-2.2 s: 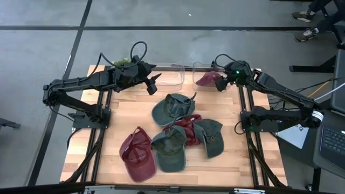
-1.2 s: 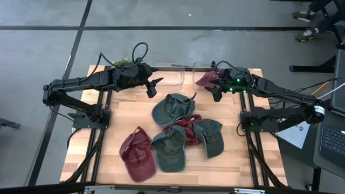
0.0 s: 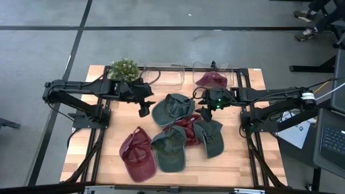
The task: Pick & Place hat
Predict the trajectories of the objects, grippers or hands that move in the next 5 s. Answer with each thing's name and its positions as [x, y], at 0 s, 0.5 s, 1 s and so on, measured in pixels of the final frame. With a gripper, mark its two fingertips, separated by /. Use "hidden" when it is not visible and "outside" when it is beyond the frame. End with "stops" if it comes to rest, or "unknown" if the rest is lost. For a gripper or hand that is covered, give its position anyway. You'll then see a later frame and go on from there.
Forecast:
robot's left gripper: [153, 95]/[155, 103] [158, 107]/[159, 113] [159, 110]/[160, 115] [159, 111]/[160, 116] [159, 116]/[159, 122] [159, 122]/[160, 126] [154, 119]/[155, 124] [150, 118]/[149, 123] [146, 120]/[145, 125] stops
robot's right gripper: [195, 111]/[198, 104] [196, 116]/[199, 109] [199, 120]/[202, 114] [203, 126]/[206, 119] [199, 131]/[201, 124] [197, 130]/[199, 123] [190, 126]/[192, 118] [177, 125]/[179, 116] [174, 133]/[177, 125] [178, 136]/[181, 128] [178, 129]/[180, 127]

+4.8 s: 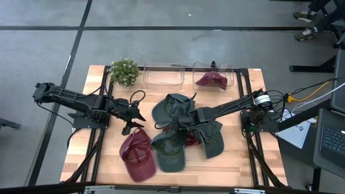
green baseball cap: [169, 149] [167, 135] [164, 121] [160, 114] [156, 108] [151, 103] [137, 88] [132, 95] [130, 105] [138, 108] [145, 105]
robot's left gripper: [146, 121]/[144, 126] [145, 119]/[143, 125] [150, 101]/[150, 110] [154, 84]/[158, 96] [155, 86]/[158, 94] [153, 86]/[153, 86] [139, 79]/[139, 79] [133, 90]/[133, 90] [133, 93]/[133, 93] [142, 88]/[142, 88] [154, 92]/[154, 92]
robot's right gripper: [178, 134]/[181, 128] [176, 124]/[176, 124] [166, 99]/[166, 98] [157, 92]/[157, 92] [154, 93]/[154, 92] [153, 95]/[155, 92] [151, 102]/[155, 94] [148, 98]/[152, 88] [153, 98]/[155, 88] [161, 97]/[160, 86] [162, 94]/[160, 83]

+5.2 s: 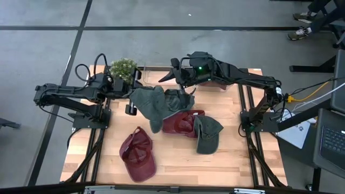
green baseball cap: [149, 106] [152, 109] [156, 105] [172, 98] [183, 93] [177, 92] [174, 95] [172, 99] [172, 101] stops
robot's left gripper: [154, 91]/[154, 91] [155, 87]/[155, 87] [158, 90]/[158, 90] [157, 81]/[158, 88] [155, 76]/[159, 85] [166, 79]/[170, 88] [172, 85]/[175, 94] [172, 85]/[175, 95] [172, 87]/[174, 96] [174, 95]/[174, 99] [170, 91]/[170, 91]
robot's right gripper: [162, 94]/[159, 83] [161, 97]/[158, 89] [168, 93]/[167, 91] [184, 92]/[184, 91] [189, 86]/[190, 84] [182, 86]/[182, 85] [176, 89]/[176, 88] [176, 91]/[176, 90] [176, 94]/[176, 93] [177, 95]/[177, 93] [183, 93]/[183, 87]

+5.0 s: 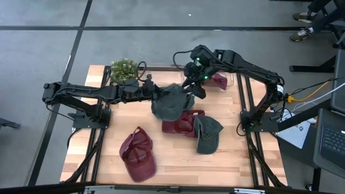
green baseball cap: [171, 102] [168, 91] [165, 80] [163, 72] [164, 74] [165, 75] [166, 79] [171, 88] [175, 97] [179, 105] [180, 105]
robot's left gripper: [170, 91]/[170, 91] [161, 72]/[161, 72] [159, 66]/[159, 66] [159, 63]/[159, 63] [161, 61]/[161, 61] [163, 64]/[163, 65] [159, 66]/[161, 71] [157, 75]/[159, 83] [159, 80]/[161, 87] [165, 85]/[166, 92] [164, 85]/[164, 93]
robot's right gripper: [183, 93]/[183, 87] [178, 79]/[180, 71] [166, 82]/[167, 71] [165, 67]/[170, 57] [161, 67]/[166, 56] [160, 68]/[162, 62] [167, 73]/[167, 73] [172, 85]/[172, 85] [174, 93]/[174, 93] [175, 97]/[175, 97] [177, 99]/[177, 98]

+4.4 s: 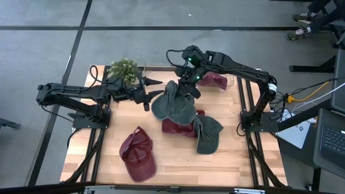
green baseball cap: [179, 105] [180, 105] [181, 105] [182, 105] [181, 105] [181, 105] [181, 105] [181, 106] [182, 107] [180, 106] [174, 95]
robot's left gripper: [163, 83]/[164, 91] [164, 84]/[164, 91] [166, 86]/[165, 94] [167, 85]/[166, 92] [168, 86]/[167, 92] [171, 87]/[170, 93] [174, 89]/[173, 95] [176, 88]/[174, 92] [178, 91]/[176, 95] [177, 92]/[177, 92] [164, 80]/[164, 80]

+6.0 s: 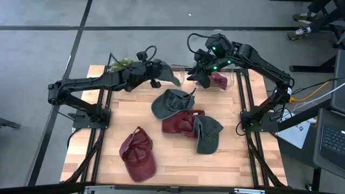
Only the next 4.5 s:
robot's left gripper: [161, 62]/[161, 62] [162, 58]/[162, 58] [159, 58]/[159, 58] [162, 61]/[162, 61] [165, 68]/[165, 68] [167, 73]/[168, 74] [163, 63]/[166, 69] [161, 61]/[165, 67] [164, 87]/[166, 94] [157, 98]/[159, 105]
robot's right gripper: [187, 80]/[188, 75] [187, 79]/[188, 74] [187, 78]/[188, 74] [187, 79]/[188, 73] [187, 79]/[188, 74] [187, 82]/[188, 77] [187, 83]/[187, 78] [187, 86]/[187, 81] [192, 107]/[190, 101] [183, 111]/[182, 105]

